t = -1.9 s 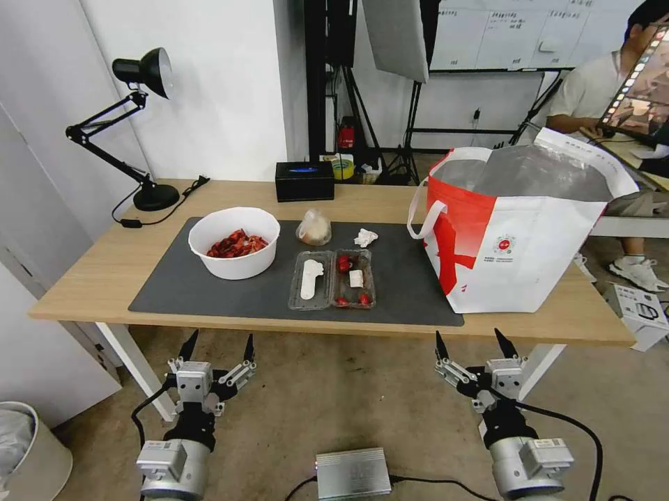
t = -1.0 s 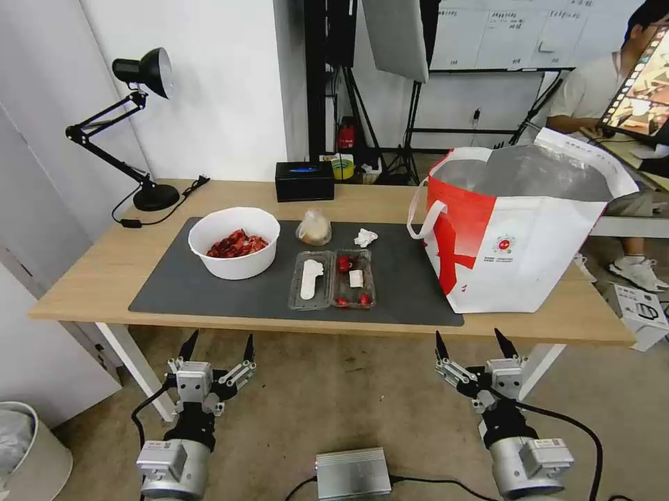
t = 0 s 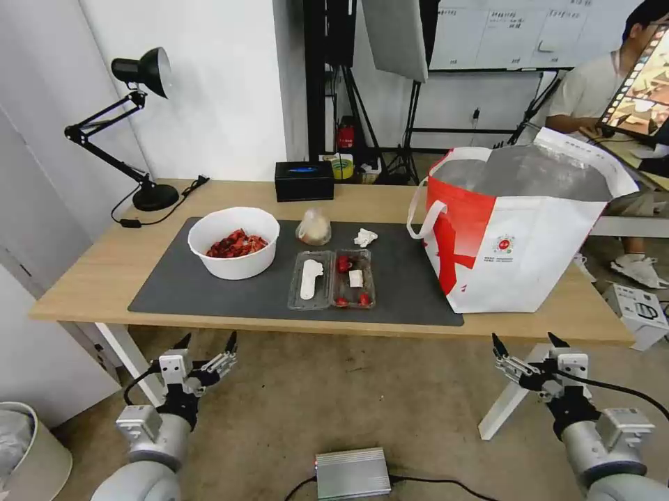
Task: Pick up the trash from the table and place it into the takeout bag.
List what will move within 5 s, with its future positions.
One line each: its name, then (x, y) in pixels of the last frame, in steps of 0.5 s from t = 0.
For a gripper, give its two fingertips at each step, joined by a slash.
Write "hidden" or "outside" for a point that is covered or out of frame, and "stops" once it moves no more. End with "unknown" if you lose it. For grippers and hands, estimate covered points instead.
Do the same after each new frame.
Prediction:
robot's left gripper: (189, 336)/(236, 332) (204, 320)/(250, 317) (240, 318)/(278, 312) (257, 323)/(290, 305) (273, 312)/(306, 296) (291, 313)/(324, 303) (307, 312)/(339, 301) (313, 311)/(344, 298) (316, 313)/(347, 298) (310, 311)/(341, 295) (309, 301)/(339, 287)
robot's right gripper: (550, 337)/(494, 337) (550, 336)/(494, 337) (549, 333)/(493, 334) (548, 334)/(492, 335) (553, 332)/(496, 332) (559, 336)/(500, 334) (561, 341)/(502, 338) (561, 341)/(503, 338) (562, 344)/(504, 340) (564, 348)/(505, 343) (565, 349)/(507, 343)

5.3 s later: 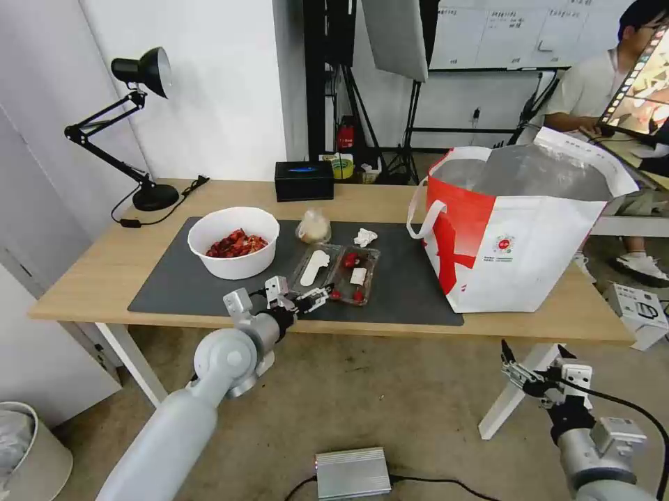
clear plastic food container: (333, 273) (336, 271) (348, 269) (353, 270) stops
robot's left gripper: (303, 297)/(334, 284) (307, 288)/(337, 278) (320, 280)/(352, 278) (329, 278)/(360, 285) (333, 267)/(352, 276) (331, 273)/(332, 273) (344, 272)/(344, 272) (347, 269)/(347, 269) (351, 275)/(351, 275) stops
robot's right gripper: (560, 349)/(504, 344) (554, 352)/(499, 347) (554, 355)/(499, 349) (551, 357)/(497, 351) (532, 350)/(481, 345) (496, 327)/(456, 317) (484, 310)/(456, 292) (471, 278)/(450, 255) (440, 286)/(425, 259) (404, 279)/(390, 252) (395, 280)/(381, 253)

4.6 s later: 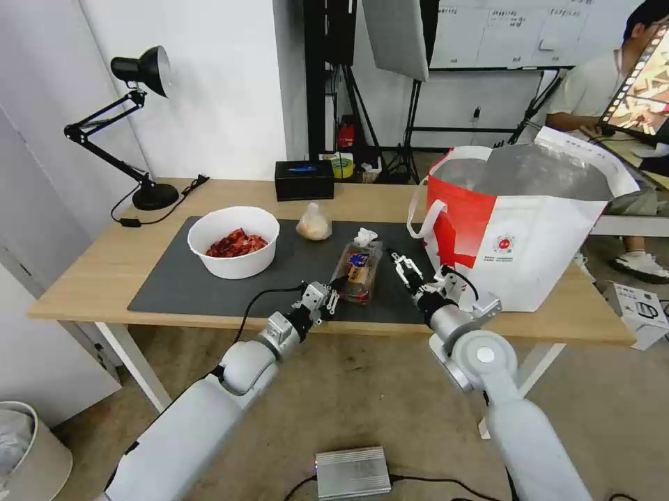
clear plastic food container: (356, 272) (356, 273) (356, 273) (356, 273) (356, 273) (357, 273) (358, 273) (360, 270) (378, 254) (409, 227) (483, 172)
robot's left gripper: (347, 276)/(348, 276) (350, 280)/(350, 280) (353, 283)/(354, 283) (353, 284)/(353, 284) (355, 285)/(355, 285) (354, 285)/(354, 285) (337, 263)/(354, 275) (280, 262)/(317, 281) (259, 263)/(299, 280) (232, 272)/(274, 286) (239, 272)/(281, 286)
robot's right gripper: (401, 278)/(387, 251) (393, 280)/(380, 253) (387, 280)/(372, 254) (382, 279)/(368, 254) (375, 275)/(368, 264) (373, 269)/(372, 269) (373, 273)/(373, 272) (375, 267)/(375, 267) (388, 255)/(388, 255) (429, 222)/(429, 222) (501, 174)/(501, 174)

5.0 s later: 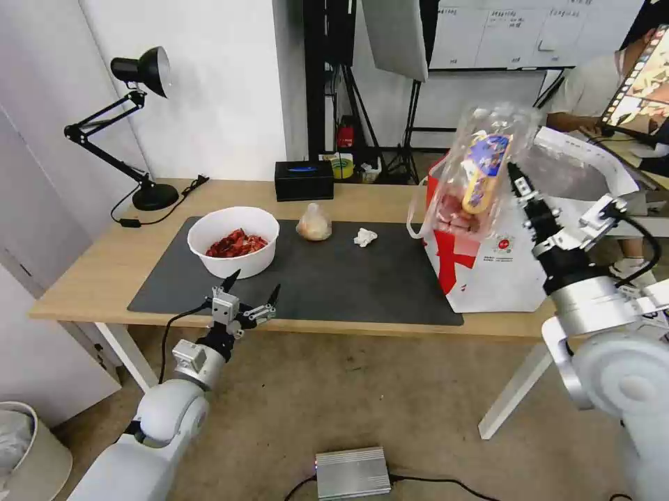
clear plastic food container: (483, 172) (548, 127) (566, 144) (561, 162) (551, 172) (540, 182) hidden hidden hidden hidden hidden
robot's left gripper: (239, 272)/(281, 286) (236, 274)/(278, 288) (239, 280)/(280, 294) (240, 284)/(281, 297) (241, 285)/(282, 298) (241, 286)/(282, 298) (237, 287)/(279, 299) (235, 289)/(277, 300) (232, 296)/(274, 306) (222, 304)/(266, 313) (205, 309)/(252, 316)
robot's right gripper: (501, 174)/(501, 174) (573, 128)/(573, 128) (598, 145)/(598, 144) (587, 166)/(587, 166) (577, 175)/(580, 159) (568, 179)/(576, 137) (530, 166)/(518, 136) (487, 230)/(451, 224) (491, 269)/(446, 271) (502, 296)/(454, 298) (488, 309)/(441, 313)

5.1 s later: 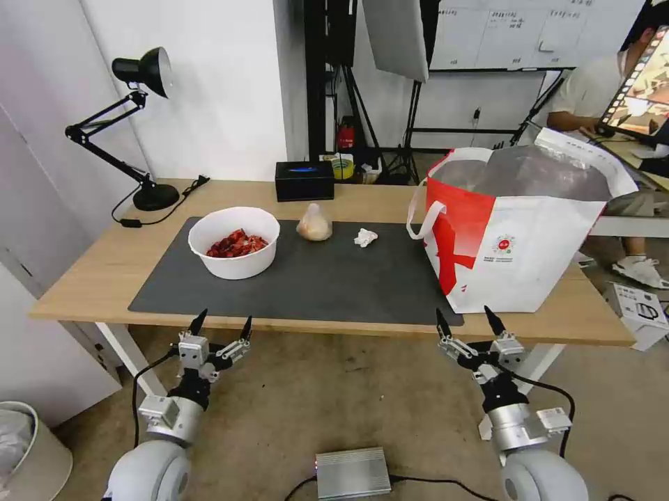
robot's left gripper: (205, 312)/(251, 318) (202, 312)/(249, 317) (197, 314)/(245, 320) (193, 310)/(242, 316) (188, 311)/(238, 316) (185, 308)/(236, 312) (185, 309)/(236, 312) (183, 310)/(234, 313) (183, 309)/(234, 312) (185, 310)/(236, 313) (190, 312)/(240, 316)
robot's right gripper: (485, 309)/(438, 312) (474, 308)/(429, 311) (456, 287)/(412, 291) (434, 267)/(393, 271) (414, 240)/(375, 244) (398, 219)/(360, 221) (390, 205)/(353, 206) (384, 218)/(348, 219) (387, 225)/(352, 226) (386, 233)/(352, 233) (387, 237)/(356, 236)

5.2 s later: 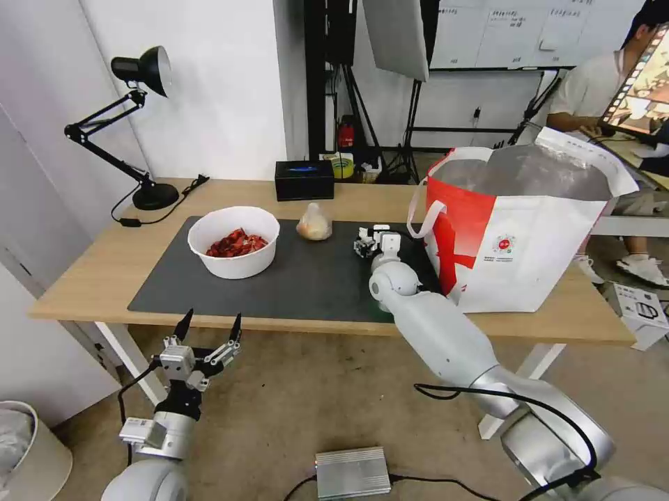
crumpled white tissue: (366, 236) (369, 233) (367, 231) (362, 225) (354, 210) (347, 178) (381, 145) (454, 122) (534, 102) (567, 116) (578, 136)
robot's left gripper: (190, 313)/(240, 316) (194, 314)/(243, 317) (194, 315)/(244, 318) (196, 315)/(245, 318) (192, 315)/(240, 318) (185, 315)/(234, 318) (189, 316)/(237, 319) (200, 318)/(247, 323) (209, 320)/(256, 327) (216, 321)/(262, 327) (215, 319)/(263, 326)
robot's right gripper: (385, 239)/(359, 238) (376, 240)/(369, 239) (373, 241)/(371, 241) (367, 232)/(367, 232) (359, 215)/(359, 215) (346, 184)/(346, 184) (388, 150)/(388, 150) (457, 130)/(456, 130) (543, 111)/(543, 111) (575, 126)/(575, 126) (583, 142)/(583, 142)

